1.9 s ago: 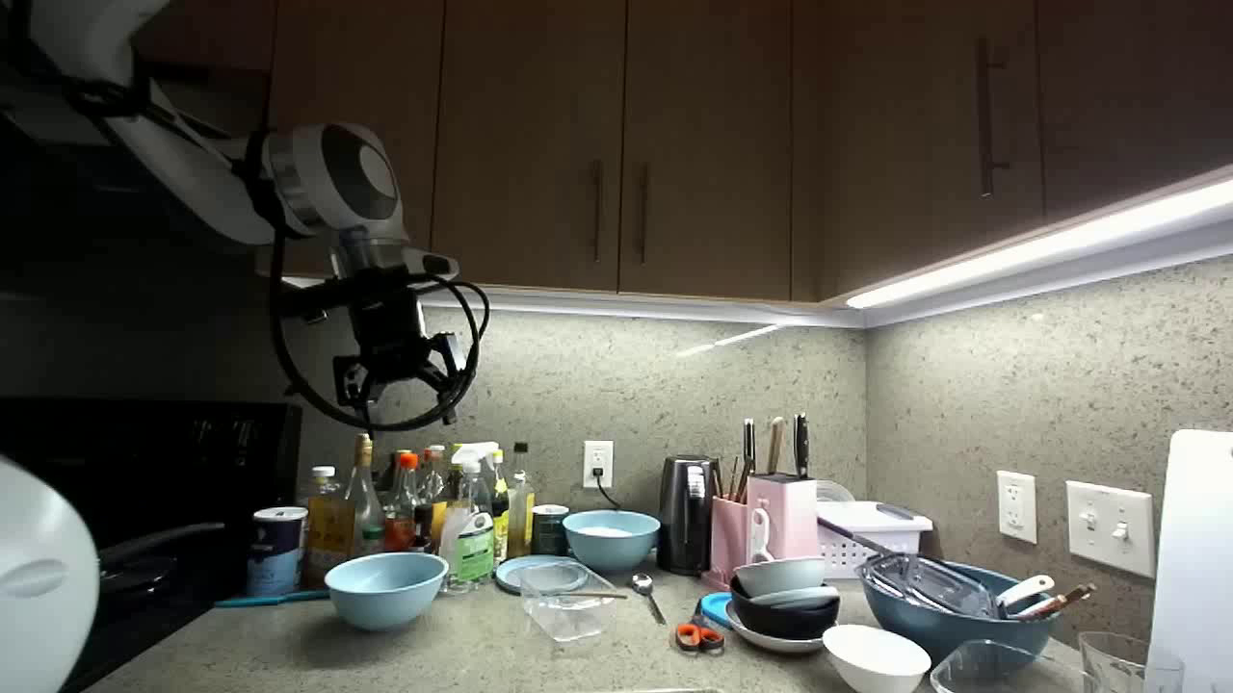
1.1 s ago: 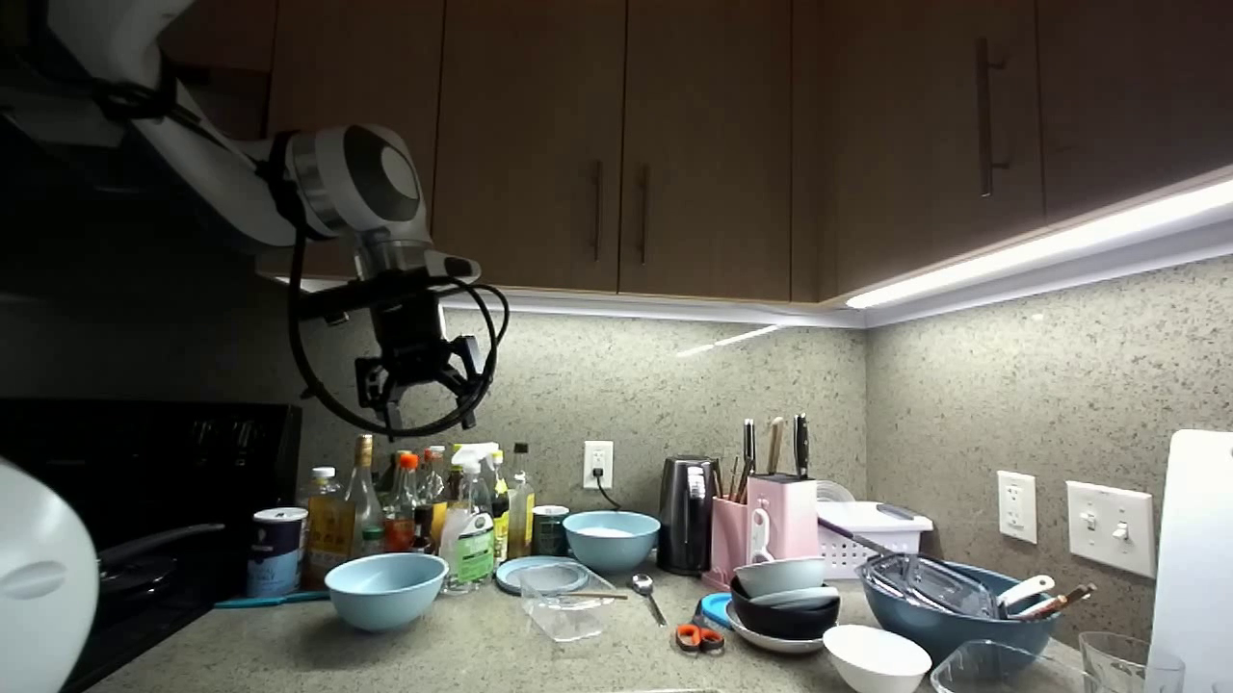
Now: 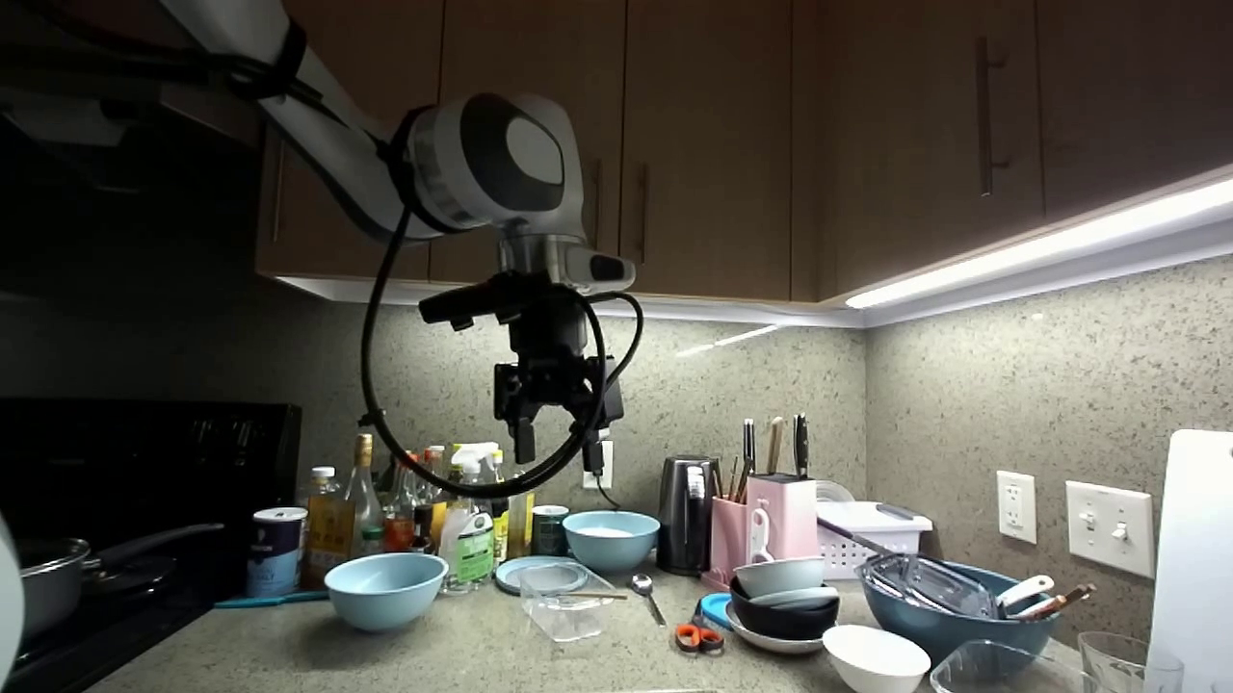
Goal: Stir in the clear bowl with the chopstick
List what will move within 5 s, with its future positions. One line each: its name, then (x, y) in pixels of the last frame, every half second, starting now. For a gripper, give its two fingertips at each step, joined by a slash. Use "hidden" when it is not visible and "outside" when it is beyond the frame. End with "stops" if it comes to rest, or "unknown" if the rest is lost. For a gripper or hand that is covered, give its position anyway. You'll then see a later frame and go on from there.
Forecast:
gripper: (592, 470)/(529, 464) (655, 499)/(578, 492) (807, 547)/(707, 531) (805, 550)/(705, 534) (897, 621)/(783, 590) (951, 655)/(830, 615) (960, 665)/(842, 625) (1067, 677)/(941, 642) (1094, 668)/(968, 638) (1109, 684)/(988, 661) outside/(997, 690)

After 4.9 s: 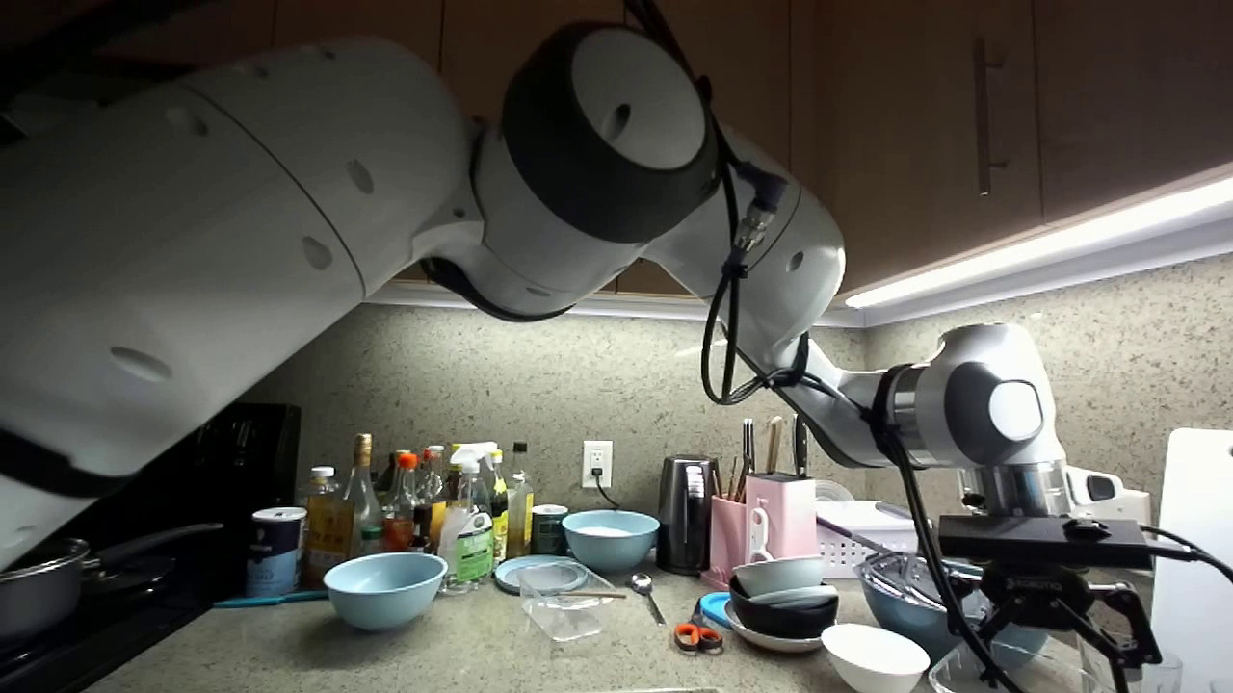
gripper: outside/(1001, 688) outside outside outside outside outside outside outside outside (969, 666)/(960, 662) (995, 684)/(985, 680)

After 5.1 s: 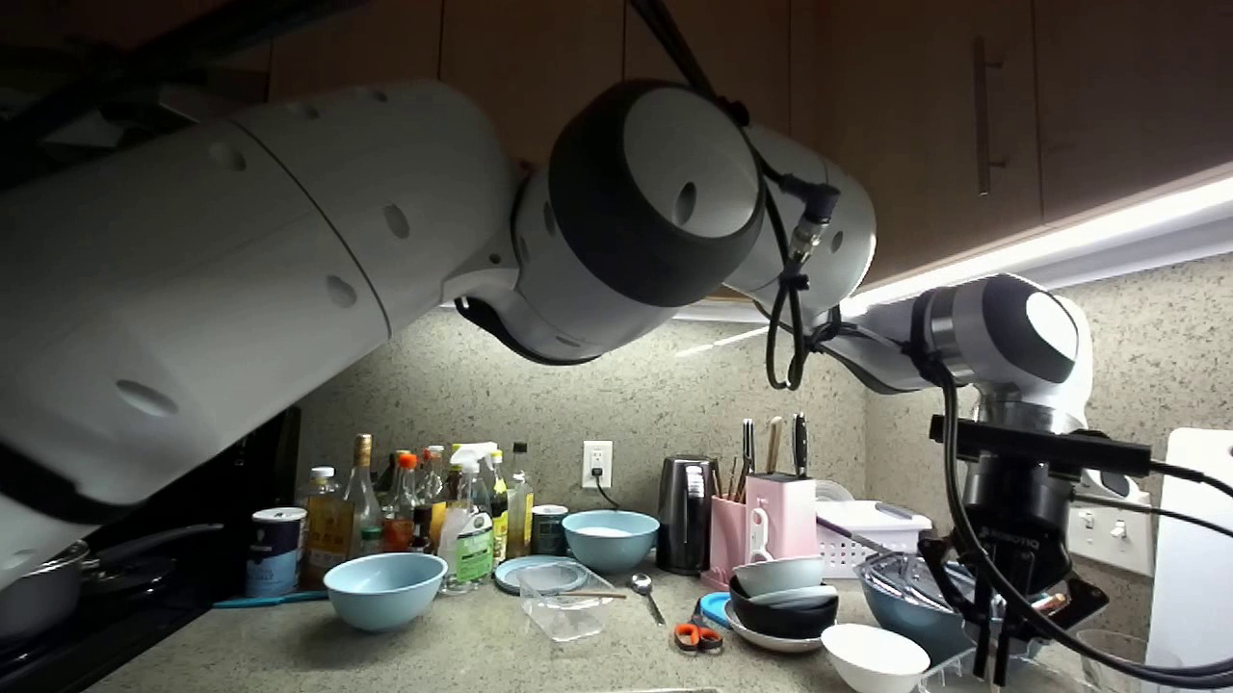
wooden chopstick: hidden hidden hidden hidden (959, 680) (965, 672) hidden hidden (1073, 691) (1031, 673) (971, 655)
gripper: (997, 687)/(987, 683) outside (1071, 677)/(1060, 674) (1056, 669)/(1047, 667) (1013, 652)/(1004, 651) (996, 627)/(986, 626) (1040, 639)/(1029, 637) (1115, 691)/(1102, 689) (1124, 665)/(1113, 665) (1075, 612)/(1066, 613) (1015, 588)/(1008, 590)

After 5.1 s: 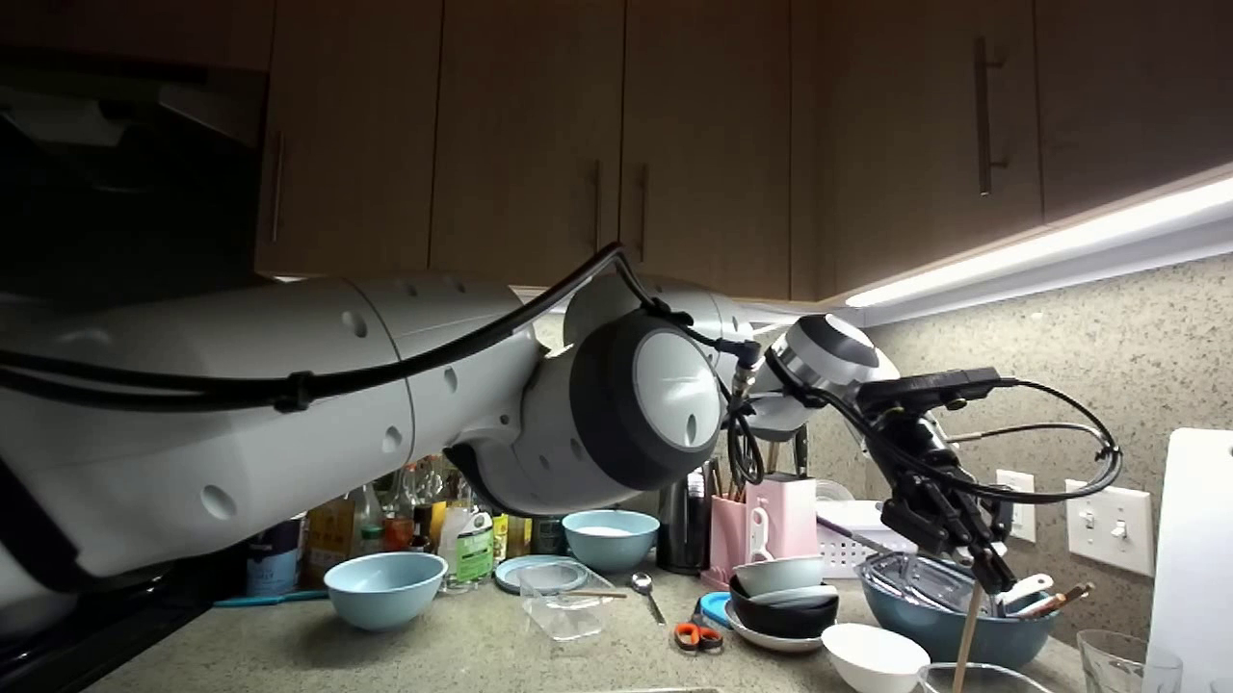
wooden chopstick: (963, 653) (976, 656) (1026, 673) (1058, 687) hidden (1105, 684) (1063, 667) (1069, 657) (1052, 653) (980, 648) (852, 634)
clear plastic bowl: (988, 691) (970, 691) (958, 691) (958, 691) (958, 691) (958, 691) (958, 691) (958, 691) (958, 691) (939, 690) (885, 686)
gripper: (1009, 587)/(1002, 588) (1002, 589)/(993, 589) (1053, 603)/(1042, 603) (1092, 645)/(1079, 643) (1156, 679)/(1144, 678) (1160, 650)/(1148, 649) (1096, 602)/(1085, 602) (1112, 585)/(1102, 585) (1133, 583)/(1124, 584) (1112, 596)/(1103, 596) (874, 572)/(867, 572)

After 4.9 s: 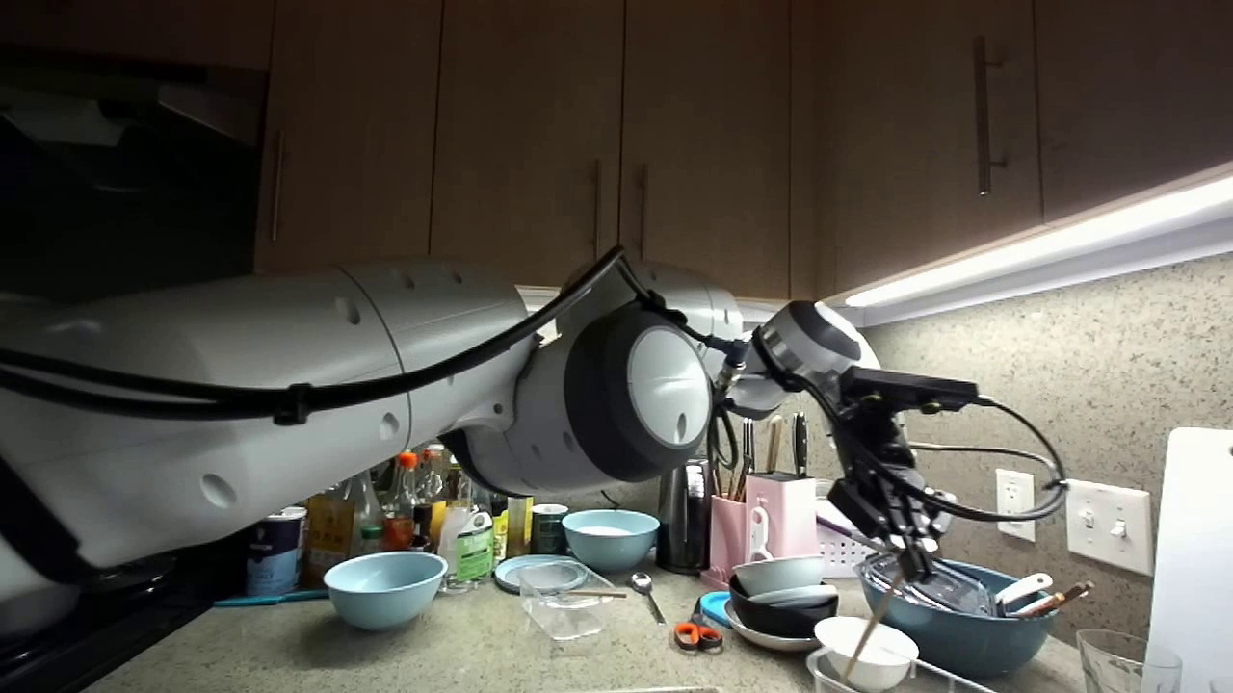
wooden chopstick: (867, 635) (813, 630) (921, 651) (935, 643) (890, 628) (853, 625) (886, 638) (948, 654) (992, 667) (918, 657) (844, 647)
clear plastic bowl: (898, 689) (849, 678) (846, 678) (879, 685) (894, 689) (894, 689) (894, 689) (894, 689) (893, 689) (884, 687) (875, 686)
gripper: (930, 581)/(923, 580) (836, 563)/(831, 563) (932, 592)/(924, 592) (992, 613)/(982, 611) (897, 561)/(888, 560) (850, 559)/(843, 558) (903, 572)/(895, 571) (996, 597)/(986, 596) (1031, 611)/(1021, 609) (944, 595)/(935, 593) (857, 596)/(849, 594)

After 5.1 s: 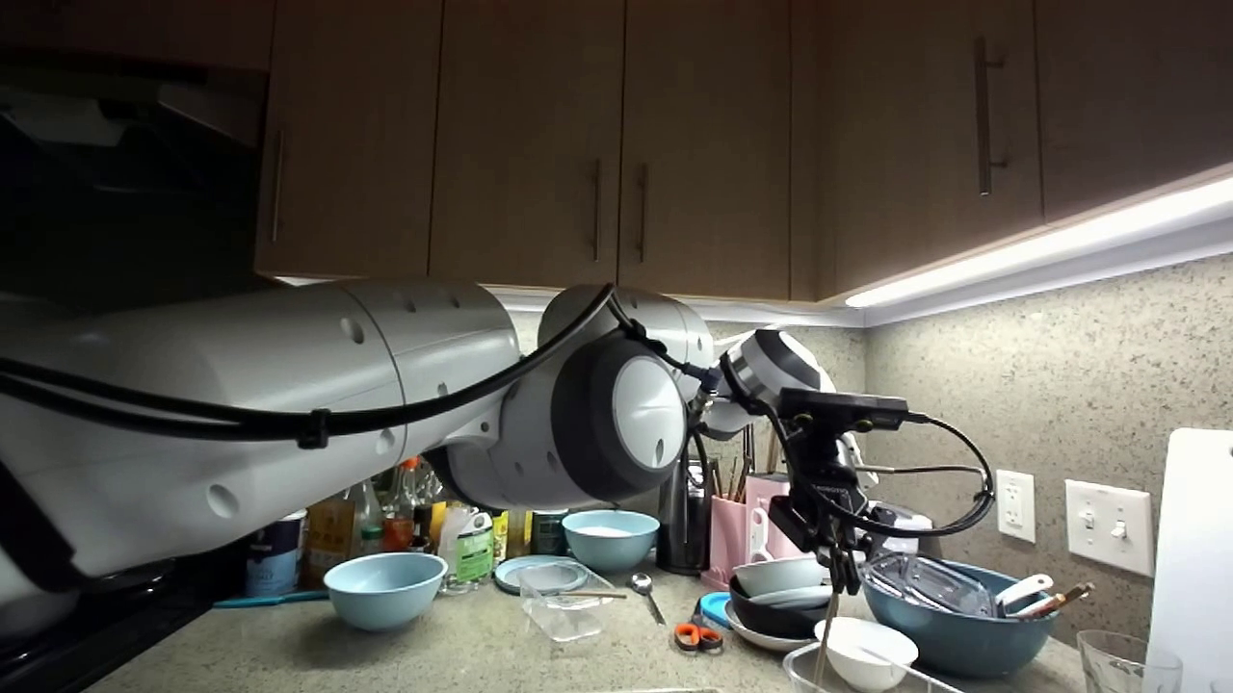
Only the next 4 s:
wooden chopstick: (825, 645) (857, 650) (915, 656) (993, 674) (950, 681) (930, 686) (913, 689) hidden hidden
clear plastic bowl: (873, 685) (875, 685) (884, 685) (906, 687) stops
gripper: (852, 589)/(846, 588) (888, 589)/(881, 589) (951, 597)/(944, 597) (1038, 623)/(1029, 623) (1002, 654)/(994, 653) (969, 667)/(961, 665) outside outside/(948, 687) outside/(929, 669)

